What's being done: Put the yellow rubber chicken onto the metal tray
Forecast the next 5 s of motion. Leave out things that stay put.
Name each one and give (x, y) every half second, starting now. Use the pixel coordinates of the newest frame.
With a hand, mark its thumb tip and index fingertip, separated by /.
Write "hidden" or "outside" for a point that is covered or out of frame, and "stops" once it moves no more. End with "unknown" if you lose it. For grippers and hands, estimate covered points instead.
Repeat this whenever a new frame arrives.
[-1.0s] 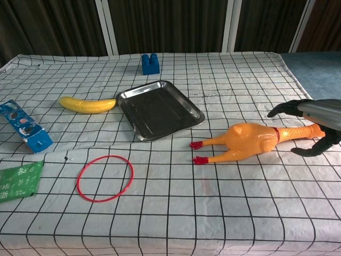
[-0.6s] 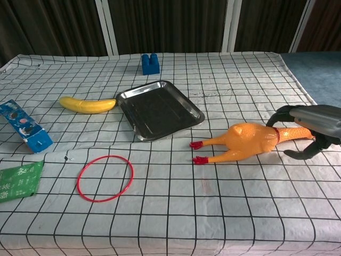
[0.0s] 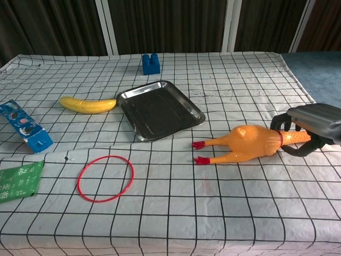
yellow rubber chicken: (264, 142) (258, 131) (244, 106) (191, 89) (147, 83) (120, 88) (103, 94) (108, 99) (111, 100) (117, 97) (116, 97)
left robot hand: outside outside outside (9, 126)/(31, 60) (53, 128)/(70, 67) (72, 123)/(84, 67) (82, 121)/(91, 70) (88, 119)/(88, 83) (90, 123)/(90, 85) (86, 132)/(95, 81) (87, 119)/(89, 82)
right robot hand: (281, 146)/(272, 131) (277, 135)/(269, 119) (267, 108)/(257, 91) (217, 87)/(207, 69) (174, 82)/(165, 63) (147, 87)/(140, 69) (130, 94)/(125, 76) (134, 95)/(129, 77) (137, 95)/(133, 78) (143, 90)/(140, 73) (143, 93)/(139, 75)

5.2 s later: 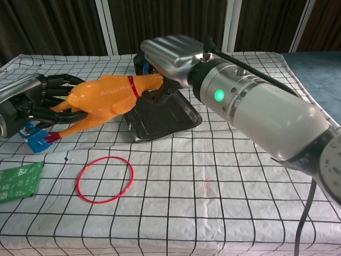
yellow rubber chicken: (115, 97) (116, 97) (140, 87) (158, 79) (151, 88) (158, 110) (163, 112) (166, 113) (168, 113) stops
left robot hand: (87, 114)/(86, 83) (86, 115)/(86, 83) (42, 114)/(44, 67) outside outside outside outside outside outside outside outside
right robot hand: (143, 94)/(139, 75) (144, 95)/(140, 76) (170, 82)/(163, 64) (183, 78)/(182, 62) (174, 93)/(175, 77) (179, 117)/(174, 80) (188, 119)/(178, 73) (193, 121)/(181, 74) (200, 119)/(185, 75) (238, 111)/(219, 62) (283, 105)/(261, 47)

